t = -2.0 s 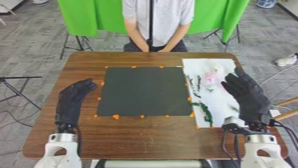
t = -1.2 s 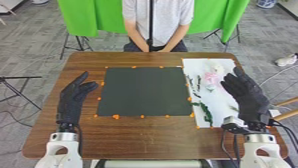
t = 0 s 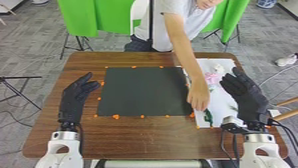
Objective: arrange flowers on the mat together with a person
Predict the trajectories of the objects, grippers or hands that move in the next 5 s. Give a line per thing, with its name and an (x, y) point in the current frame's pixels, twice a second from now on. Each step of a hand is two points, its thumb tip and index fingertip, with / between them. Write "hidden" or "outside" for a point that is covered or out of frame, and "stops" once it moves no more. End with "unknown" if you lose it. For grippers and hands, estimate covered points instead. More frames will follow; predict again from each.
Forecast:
green leafy sprig: (205, 112) (164, 105) (123, 97) (122, 99) (120, 101) stops
right black-gloved robot hand: (220, 82)/(223, 77) (220, 82)/(222, 78) (220, 83)/(222, 78) (220, 83)/(222, 79) (220, 84)/(221, 80) (219, 84)/(220, 80) (218, 84)/(220, 80) (222, 86)/(226, 81) (231, 98)/(241, 91) (240, 110)/(257, 102) (243, 112)/(257, 105)
human hand on the left: (204, 107)/(200, 111) (165, 98)/(161, 101) (126, 90)/(122, 92) (124, 93)/(120, 96) (122, 96)/(118, 99) (127, 97)/(122, 100) (157, 79)/(152, 82) (176, 37)/(176, 42) outside outside outside

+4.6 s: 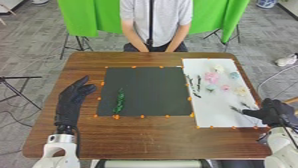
light green three-branched sprig: (245, 112) (245, 111) (245, 110) (225, 94) (183, 79) (153, 87) (142, 97) (139, 98) (144, 97) (145, 96) (141, 99)
right black-gloved robot hand: (242, 112)/(260, 104) (243, 112)/(256, 106) (245, 112)/(253, 108) (225, 95)/(233, 92) (181, 83)/(189, 78) (153, 90)/(159, 86) (141, 100)/(147, 95) (137, 101)/(144, 96) (139, 99)/(145, 94) (139, 98)/(146, 94) (136, 101)/(143, 95)

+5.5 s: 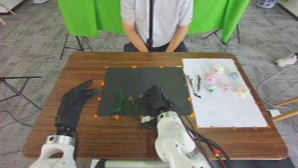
dark green forked sprig: (194, 86) (194, 86) (194, 86) (194, 86) (194, 86) (194, 86) (172, 97) (171, 99) (169, 101) stops
right black-gloved robot hand: (135, 101)/(143, 94) (180, 90)/(180, 79) (224, 79)/(217, 65) (243, 83)/(238, 70) (245, 98)/(249, 90) (244, 98)/(248, 90) (244, 97)/(247, 90) (236, 93)/(242, 83) (228, 89)/(237, 76) (221, 87)/(231, 71) (215, 88)/(224, 74)
human hand on the left: outside outside outside outside outside (193, 77)/(188, 82) (169, 94)/(165, 96) outside outside outside outside

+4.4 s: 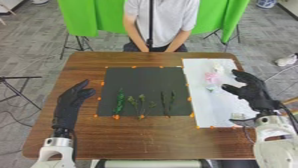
pale blue flower: (211, 88) hidden hidden hidden (211, 88) (184, 75) (158, 62) (112, 77) (103, 90) (107, 96) (109, 100)
left black-gloved robot hand: (95, 91)/(88, 80) (95, 91)/(88, 80) (95, 91)/(88, 80) (95, 91)/(88, 80) (95, 91)/(88, 80) (80, 92)/(72, 81) (66, 92)/(56, 81) (61, 94)/(49, 84) (72, 93)/(60, 83) (78, 93)/(68, 83) (79, 93)/(69, 83)
right black-gloved robot hand: (222, 86)/(232, 71) (216, 87)/(225, 73) (210, 89)/(218, 75) (205, 90)/(212, 78) (203, 94)/(208, 84) (179, 80)/(182, 70) (155, 67)/(155, 57) (112, 82)/(109, 72) (104, 93)/(98, 84) (109, 98)/(102, 91) (110, 98)/(103, 91)

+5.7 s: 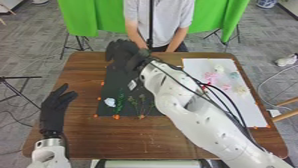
small pink flower: (225, 88) (225, 88) (225, 88) (225, 88) (225, 88) (213, 86) hidden hidden hidden (121, 82) (121, 82)
right black-gloved robot hand: (115, 70)/(107, 58) (204, 29)/(207, 11) (235, 72)/(243, 64) (230, 88)/(237, 82) (229, 88)/(236, 83) (229, 89)/(235, 84) (229, 90)/(235, 84) (229, 91)/(234, 86) (229, 92)/(233, 86) (229, 92)/(233, 87) (241, 90)/(244, 86)
human hand on the left: outside outside outside outside (211, 49)/(210, 54) (217, 84)/(214, 86) (168, 86)/(164, 87) (136, 92)/(130, 92) (128, 89)/(123, 88) (138, 90)/(133, 88) (181, 45)/(179, 49)

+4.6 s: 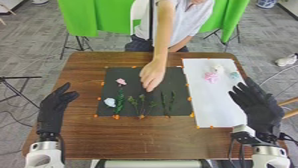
pale yellow flower: hidden (241, 91) (241, 91) (241, 91) (241, 91) hidden (225, 54) (179, 67) (132, 82) (132, 89) (131, 92)
right black-gloved robot hand: (229, 92)/(233, 87) (244, 90)/(247, 85) (248, 72)/(252, 58) (236, 93)/(245, 77) (233, 97)/(240, 83) (235, 96)/(239, 87) (226, 65)/(230, 58) (179, 71)/(179, 62) (134, 86)/(129, 76) (135, 92)/(129, 83) (135, 94)/(129, 85)
human hand on the left: (149, 91)/(145, 87) (189, 34)/(187, 39) outside outside outside outside outside outside outside outside outside

